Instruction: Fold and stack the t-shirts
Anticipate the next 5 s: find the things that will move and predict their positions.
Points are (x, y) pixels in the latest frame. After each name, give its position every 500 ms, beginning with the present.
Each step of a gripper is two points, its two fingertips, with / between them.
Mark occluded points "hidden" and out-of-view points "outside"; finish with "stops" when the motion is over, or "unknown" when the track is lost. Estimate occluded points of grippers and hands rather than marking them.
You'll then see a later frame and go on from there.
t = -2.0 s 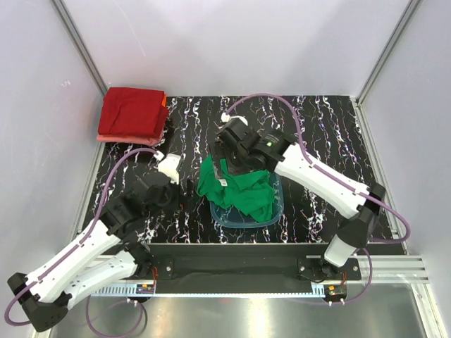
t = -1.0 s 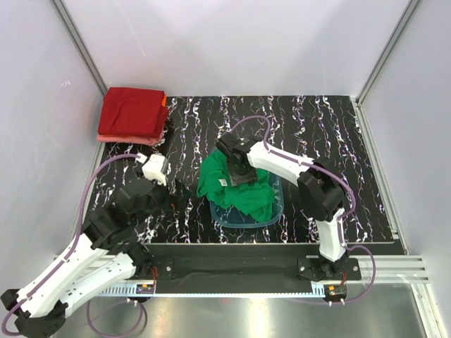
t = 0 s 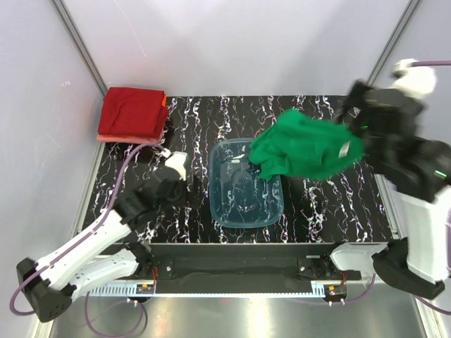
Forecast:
green t-shirt: (303, 146) (313, 183) (300, 180) (300, 180) (300, 180) (300, 180) (300, 180) (300, 180) (293, 177) (265, 175) (258, 189)
translucent blue plastic bin: (246, 183) (243, 185) (200, 181) (186, 181) (183, 181) (103, 193) stops
robot's left gripper: (179, 190)/(202, 195) (208, 201)/(210, 201) (158, 192)/(171, 192) (154, 179)/(180, 177) (227, 172)/(248, 173) (153, 177)/(175, 171) (195, 178)/(215, 177) (232, 185)/(247, 184) (240, 181)/(240, 181) (200, 181)/(200, 181) (184, 208)/(196, 203)
robot's right gripper: (340, 104)/(375, 117) (292, 153)/(321, 157) (279, 165)/(305, 169) (275, 165)/(299, 169) (285, 167)/(310, 172) (285, 169)/(310, 174) (280, 173)/(304, 177) (279, 186)/(297, 190) (285, 189)/(285, 189) (309, 161)/(309, 161) (326, 171)/(340, 183)

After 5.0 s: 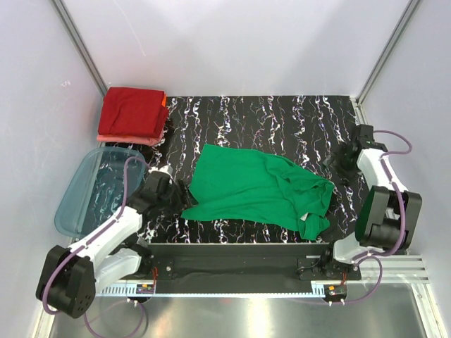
green t-shirt: (257, 190) (257, 190) (257, 190) (257, 190) (257, 190) (257, 190) (258, 190) (259, 177) (269, 150) (293, 169) (280, 173)
robot's left gripper: (183, 209)/(197, 203) (177, 203)/(196, 197) (175, 204)/(195, 199) (179, 172)/(198, 167) (192, 146)/(207, 141) (202, 143)/(211, 140) (207, 147)/(210, 146) (203, 142)/(203, 142) (167, 111)/(167, 111) (123, 140)/(123, 140) (163, 119)/(166, 119)
robot's right gripper: (324, 170)/(338, 182) (300, 174)/(313, 184) (298, 186)/(306, 192) (302, 187)/(302, 187) (302, 176)/(302, 176) (302, 175)/(302, 175) (302, 175)/(302, 175) (306, 144)/(306, 144) (354, 115)/(354, 115) (448, 132)/(448, 132) (330, 43)/(331, 43)

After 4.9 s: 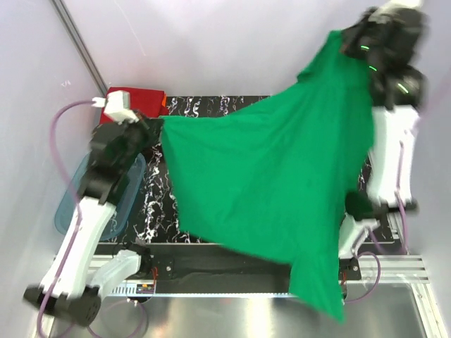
green t-shirt: (282, 173) (266, 179) (266, 179) (266, 178) (257, 158) stops
robot's left gripper: (161, 119)/(161, 119) (168, 135)/(188, 129) (185, 175)/(206, 170) (197, 178)/(216, 173) (189, 153)/(206, 145) (177, 133)/(196, 124) (166, 196)/(185, 187) (170, 198)/(184, 190) (179, 188)/(180, 187) stops
robot's right gripper: (345, 32)/(345, 32) (310, 95)/(329, 104) (304, 137)/(323, 148) (293, 139)/(310, 151) (288, 116)/(302, 128) (292, 103)/(306, 116) (310, 162)/(328, 178) (305, 190)/(321, 208) (295, 215)/(310, 232) (298, 225)/(298, 225) (288, 213)/(305, 229)

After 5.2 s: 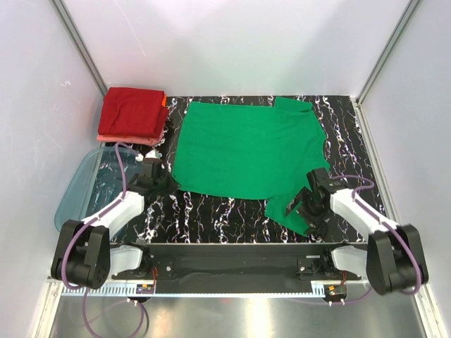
green t-shirt: (256, 156) (255, 155) (255, 154) (254, 146) (254, 141) (254, 141) (254, 141) (252, 137) (250, 146) (247, 166) (247, 166)
robot's left gripper: (179, 185)/(179, 185) (179, 186)/(179, 186) (179, 189)/(179, 189) (181, 158)/(181, 158) (177, 150)/(190, 142) (170, 175)/(185, 165) (175, 169)/(188, 160) (182, 154)/(182, 154) (172, 190)/(172, 190) (166, 196)/(179, 185) (159, 181)/(179, 176)
robot's right gripper: (286, 216)/(304, 232) (287, 217)/(287, 217) (296, 213)/(296, 213) (303, 166)/(303, 166) (293, 133)/(313, 142) (307, 173)/(326, 185) (311, 172)/(327, 185) (319, 163)/(319, 163) (319, 197)/(319, 197) (314, 178)/(330, 195) (311, 121)/(327, 133)

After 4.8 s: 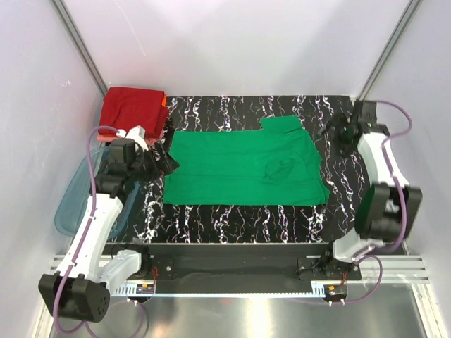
green t-shirt: (247, 166) (247, 166) (247, 166) (247, 166) (247, 166) (247, 166) (247, 166) (247, 166) (247, 167) (248, 175) (248, 180)
robot's left gripper: (158, 172)/(178, 165) (160, 185)/(180, 182) (161, 186)/(181, 182) (160, 186)/(180, 181) (167, 135)/(181, 128) (172, 127)/(184, 123) (174, 133)/(183, 129) (180, 132)/(180, 132) (181, 133)/(181, 133) (174, 147)/(174, 147) (161, 181)/(178, 173)
robot's right gripper: (316, 138)/(332, 152) (300, 108)/(314, 116) (291, 115)/(301, 120) (288, 119)/(288, 119) (289, 122)/(289, 122) (287, 122)/(287, 122) (286, 122)/(286, 122) (285, 123)/(285, 123) (291, 119)/(291, 119) (295, 143)/(295, 143) (300, 166)/(317, 178)

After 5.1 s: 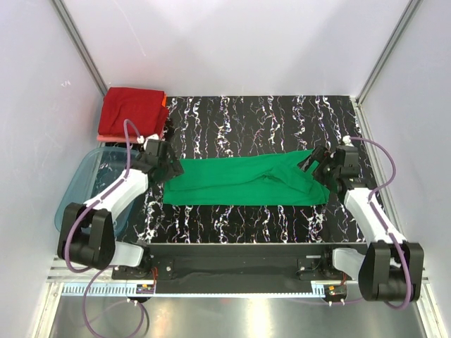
green t-shirt: (248, 180) (252, 178) (256, 176) (256, 175) (253, 172) (252, 171) (252, 171) (252, 171) (252, 171) (251, 171) (249, 173)
robot's left gripper: (162, 179)/(180, 171) (177, 184)/(193, 179) (224, 203)/(238, 200) (251, 248)/(267, 249) (217, 223)/(237, 222) (203, 224)/(225, 224) (208, 229)/(229, 228) (214, 229)/(232, 228) (222, 228)/(238, 227) (226, 231)/(226, 231) (226, 216)/(226, 216)
robot's right gripper: (299, 165)/(316, 177) (284, 162)/(300, 174) (271, 124)/(285, 135) (236, 113)/(249, 121) (237, 111)/(251, 118) (270, 143)/(289, 151) (279, 206)/(296, 218) (275, 218)/(286, 226) (277, 229)/(277, 229) (277, 228)/(277, 228) (276, 217)/(276, 217)

